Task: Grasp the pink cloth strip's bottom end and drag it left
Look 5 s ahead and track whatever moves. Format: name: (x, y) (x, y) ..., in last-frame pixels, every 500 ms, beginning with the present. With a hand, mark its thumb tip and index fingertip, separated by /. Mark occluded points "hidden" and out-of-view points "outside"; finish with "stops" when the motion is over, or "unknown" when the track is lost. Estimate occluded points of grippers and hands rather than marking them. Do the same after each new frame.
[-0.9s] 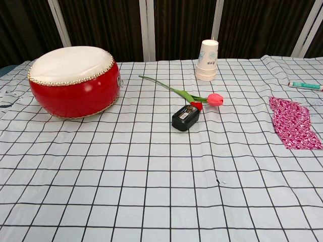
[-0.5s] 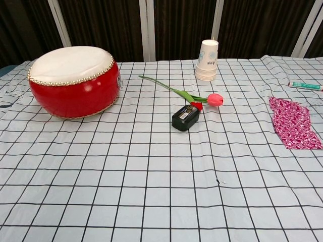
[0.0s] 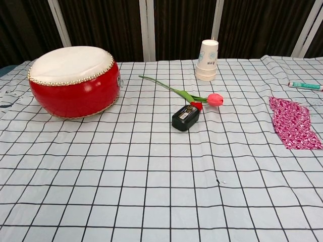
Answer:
pink patterned card: (301, 141) (301, 141) (301, 141) (301, 141) (301, 141) (301, 141) (303, 142) (307, 149) (313, 160) (316, 165) (316, 165)
five-fingered robot hand: outside outside outside outside (322, 149)/(303, 132) (322, 149)/(297, 134) (322, 152)/(296, 140) (322, 160)/(299, 148) (322, 170)/(307, 159) (322, 166)/(308, 155) (322, 148)/(305, 136)

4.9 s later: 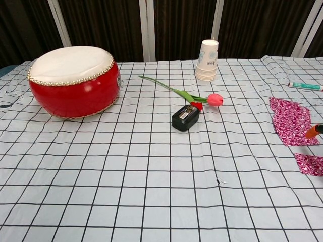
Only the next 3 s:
pink patterned card: (298, 137) (298, 137) (290, 142) (273, 146) (265, 146) (259, 146) (259, 145)
five-fingered robot hand: (322, 149)/(306, 137) (322, 145)/(299, 135) (321, 155)/(291, 142) (296, 158)/(269, 146) (280, 157)/(254, 146) (274, 150)/(248, 139) (302, 126)/(272, 115)

